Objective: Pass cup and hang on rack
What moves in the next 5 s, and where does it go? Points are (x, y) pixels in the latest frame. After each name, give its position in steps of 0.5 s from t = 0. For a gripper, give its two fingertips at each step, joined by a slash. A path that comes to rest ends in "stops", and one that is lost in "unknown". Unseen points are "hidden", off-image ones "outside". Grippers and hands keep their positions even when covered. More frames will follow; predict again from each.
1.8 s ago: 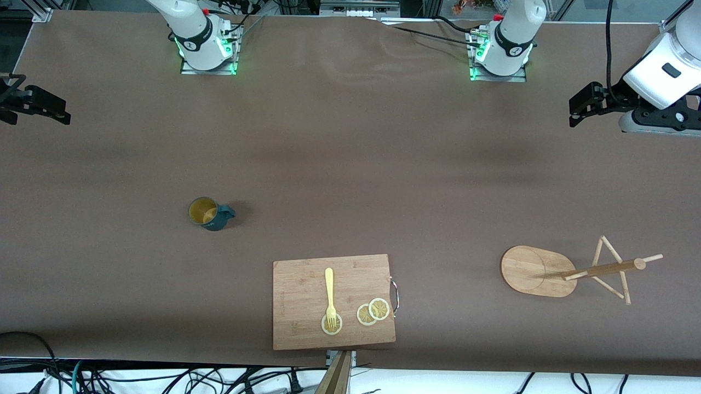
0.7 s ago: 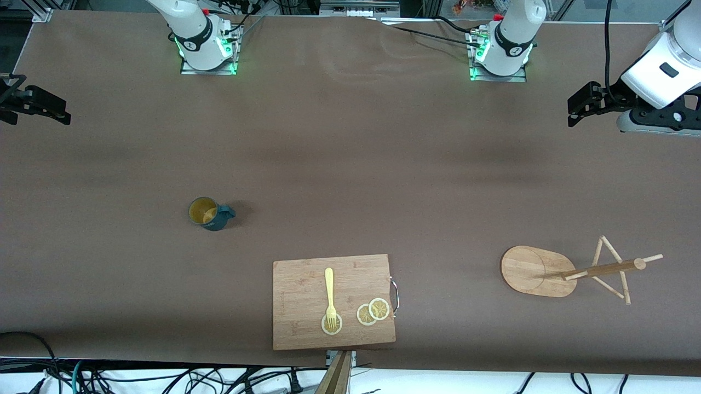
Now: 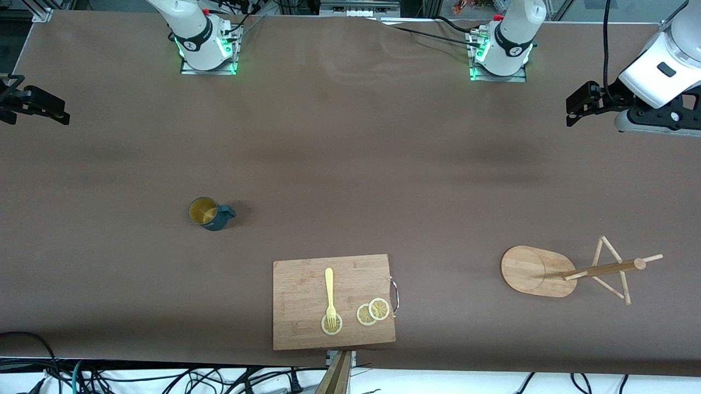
teal mug with yellow interior: (210, 214) (210, 214) (210, 214) (210, 214) (210, 214) (210, 214) (210, 214) (210, 214) (211, 211) (225, 211) (276, 205)
robot's right gripper: (17, 119)/(66, 120) (12, 120)/(61, 121) (30, 138)/(76, 139) (64, 170)/(104, 169) (127, 206)/(160, 206) (163, 209)/(193, 210) (172, 205)/(201, 206) (176, 205)/(202, 207) (189, 206)/(193, 207) (194, 210)/(195, 210) (261, 202)/(262, 203)

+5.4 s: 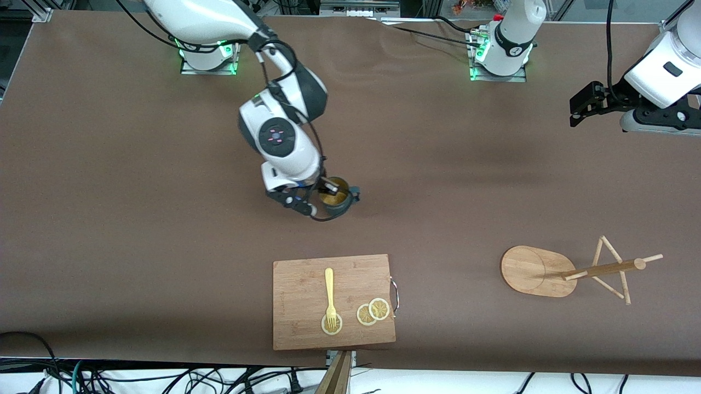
teal mug with yellow interior: (337, 197) (370, 188) (373, 187) stops
robot's left gripper: (574, 122)/(621, 126) (574, 122)/(621, 126) (574, 123)/(621, 127) (572, 126)/(619, 130) (579, 130)/(626, 132) (578, 123)/(624, 124) (560, 129)/(597, 131) (555, 134)/(578, 150) (523, 145)/(532, 170) (482, 146)/(483, 176) (452, 151)/(451, 180)
robot's right gripper: (320, 190)/(321, 191) (356, 179)/(357, 180) (360, 177)/(361, 178) (364, 176)/(365, 177) (359, 176)/(369, 184) (318, 175)/(348, 187) (227, 192)/(265, 196) (99, 182)/(144, 180) (5, 156)/(54, 154) outside/(44, 123) (5, 112)/(54, 108)

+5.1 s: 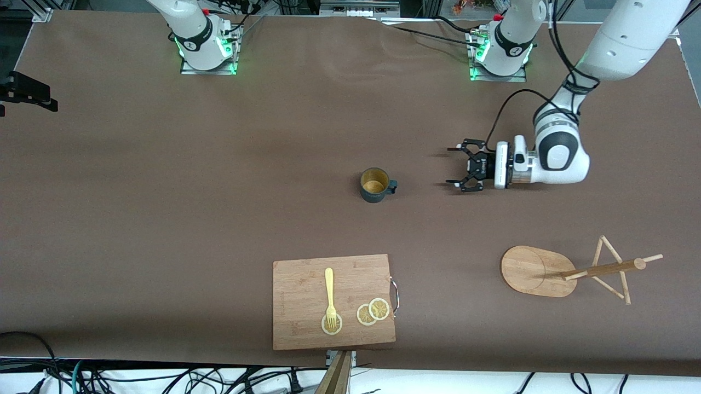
teal mug with yellow interior: (377, 185) (376, 185) (375, 186) (375, 186) (374, 186) (375, 190) (408, 189) (469, 178) (518, 172) (551, 184) (581, 199)
robot's left gripper: (447, 151)/(446, 181) (410, 155)/(410, 184) (394, 162)/(395, 191) (394, 172)/(396, 200) (386, 181)/(387, 203) (385, 193)/(385, 199) (410, 199)/(410, 205) (480, 183)/(479, 189) (535, 172)/(534, 179) (560, 182)/(559, 187) (598, 192)/(596, 194)
robot's right gripper: (5, 111)/(54, 107) (15, 106)/(64, 105) (20, 111)/(68, 110) stops

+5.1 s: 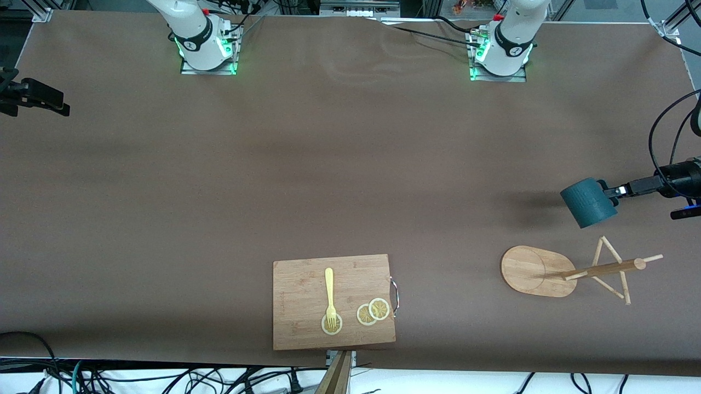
teal mug with yellow interior: (589, 202) (591, 216) (593, 232) (595, 239) (598, 240) (600, 242) (598, 243) stops
robot's left gripper: (603, 194)/(601, 196) (606, 205)/(603, 205) (605, 224)/(601, 223) (608, 227)/(604, 226) (609, 228)/(605, 226) (614, 230)/(610, 228) (617, 232)/(610, 229) (636, 234)/(617, 225) (661, 203)/(654, 200) (694, 150)/outside (645, 114)/(684, 126)

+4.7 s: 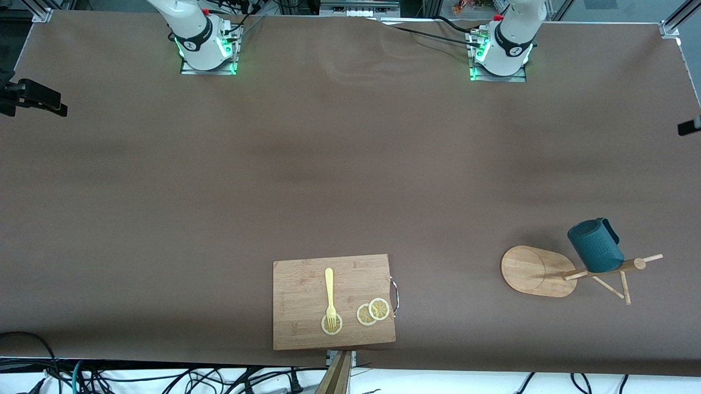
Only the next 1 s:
robot's left gripper: (680, 131)/outside (621, 119)/(661, 131) (560, 116)/(604, 122)

